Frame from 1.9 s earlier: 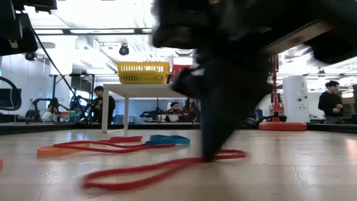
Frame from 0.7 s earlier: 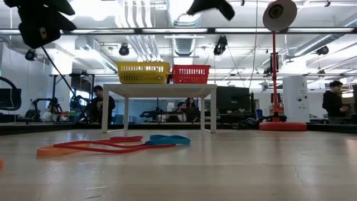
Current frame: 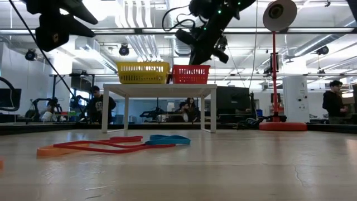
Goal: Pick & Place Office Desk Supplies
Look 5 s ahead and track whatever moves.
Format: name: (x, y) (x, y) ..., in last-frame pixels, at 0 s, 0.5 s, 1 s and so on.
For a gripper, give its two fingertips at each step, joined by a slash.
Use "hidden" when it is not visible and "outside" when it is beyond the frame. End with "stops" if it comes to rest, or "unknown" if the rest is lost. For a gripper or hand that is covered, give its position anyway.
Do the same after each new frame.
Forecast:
blue rubber band: (168, 141) (168, 141) (168, 141) (168, 141) (168, 141) (166, 140) (162, 134) (189, 95) (182, 15) hidden hidden
robot's left gripper: (95, 35)/(96, 23) (95, 35)/(97, 23) (95, 35)/(97, 22) (98, 37)/(100, 25) (94, 38)/(95, 26) (92, 38)/(93, 26) (92, 38)/(93, 26) (91, 39)/(92, 27) (92, 40)/(92, 30) stops
robot's right gripper: (190, 69)/(190, 69) (189, 74)/(192, 76) (194, 32)/(199, 38) (189, 23)/(192, 28) (202, 49)/(202, 55) (192, 115)/(183, 120) (184, 143)/(180, 142) (202, 89)/(202, 89) (188, 13)/(188, 13) (191, 48)/(191, 48) (190, 70)/(190, 70)

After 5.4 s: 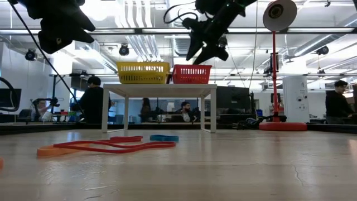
red rubber band: (120, 140) (120, 140) (120, 140) (120, 140) (120, 140) (121, 124) (131, 70) (153, 26) (187, 31) (184, 54) (182, 68)
robot's left gripper: (93, 41)/(94, 30) (94, 54)/(95, 44) (112, 89)/(109, 84) (134, 123)/(130, 122) (134, 139)/(133, 141) (131, 124)/(131, 124) (132, 24)/(132, 23) outside (188, 5)/(188, 5) (190, 53)/(191, 53) (187, 57)/(187, 57)
robot's right gripper: (187, 62)/(193, 66) (193, 21)/(198, 30) (227, 35)/(233, 44) (231, 26)/(237, 40) (231, 26)/(237, 39) (230, 28)/(236, 41) (230, 31)/(236, 43) (227, 31)/(233, 43) (223, 9)/(229, 21) stops

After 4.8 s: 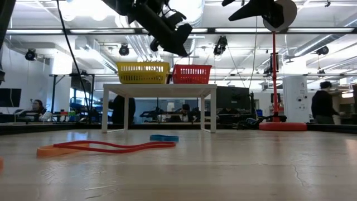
blue rubber band: (164, 138) (164, 138) (164, 138) (164, 138) (164, 138) (164, 138) (166, 138) (167, 116) (173, 35) (186, 53) (191, 69)
robot's left gripper: (187, 54)/(187, 54) (189, 61)/(192, 60) (172, 14)/(175, 6) (121, 0)/outside (86, 36)/(88, 25) (74, 57)/(76, 46) (75, 59)/(76, 49) (74, 62)/(74, 53) (77, 65)/(77, 55) (87, 60)/(89, 47) (91, 60)/(95, 48)
robot's right gripper: (223, 7)/(229, 20) (223, 9)/(229, 22) (224, 15)/(231, 26) (204, 51)/(208, 62) (160, 106)/(171, 112) (162, 132)/(174, 134) (168, 140)/(172, 140) (174, 117)/(174, 117) (176, 26)/(176, 26) (190, 57)/(190, 57) (191, 72)/(191, 72)

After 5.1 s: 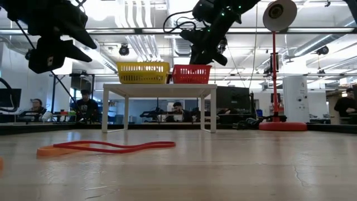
red rubber band: (114, 147) (114, 147) (114, 147) (114, 147) (115, 144) (116, 132) (143, 35) (176, 36) (184, 57) (185, 67) (184, 63)
robot's left gripper: (91, 60)/(95, 48) (92, 56)/(95, 42) (86, 70)/(78, 59) (118, 114)/(108, 108) (113, 146)/(107, 146) (98, 110)/(98, 110) (144, 12)/(144, 12) (180, 4)/(180, 4) (188, 36)/(188, 36) (188, 57)/(190, 56) (185, 43)/(190, 35)
robot's right gripper: (190, 71)/(192, 72) (189, 33)/(194, 40) outside/(221, 10) (240, 14)/(246, 26) (237, 3)/(240, 15) (235, 12)/(239, 21) (231, 16)/(236, 24) outside/(243, 9) stops

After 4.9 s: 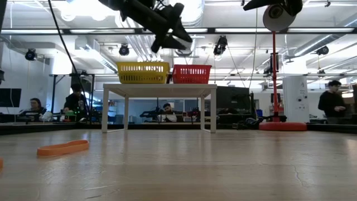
red rubber band: (184, 64) (186, 59) (190, 70) (188, 67) (186, 64) (185, 68) (186, 76) hidden hidden hidden hidden
robot's left gripper: (186, 48)/(192, 41) (191, 45)/(195, 40) (197, 59)/(198, 59) (192, 58)/(198, 51) (192, 54)/(199, 41) (189, 55)/(195, 48) (185, 58)/(190, 56) (174, 58)/(179, 55) (147, 28)/(147, 28) (90, 19)/(90, 18) (3, 77)/(3, 76)
robot's right gripper: outside/(243, 9) (239, 5)/(245, 15) (241, 2)/(246, 12) (241, 3)/(247, 13) (241, 3)/(247, 13) (242, 4)/(247, 14) (241, 3)/(246, 13) (242, 4)/(247, 14) (242, 11)/(248, 20) (221, 38)/(222, 49) (120, 61)/(131, 78)

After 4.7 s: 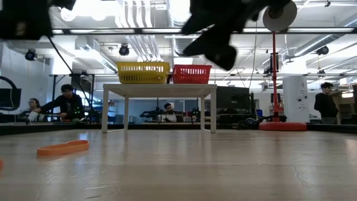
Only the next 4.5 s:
orange rubber band: (63, 149) (63, 149) (63, 149) (77, 145) (148, 78) (176, 28) (184, 67) (190, 74) hidden hidden
robot's left gripper: (56, 36)/(57, 35) outside outside outside outside (42, 58)/(42, 57) (64, 58)/(64, 56) stops
robot's right gripper: (188, 34)/(189, 51) (104, 101)/(120, 112) (80, 133)/(96, 137) (92, 146)/(93, 147) (145, 67)/(145, 67) (176, 27)/(176, 27) (184, 61)/(184, 61) (189, 80)/(189, 80) (187, 71)/(188, 72) (180, 41)/(186, 46)

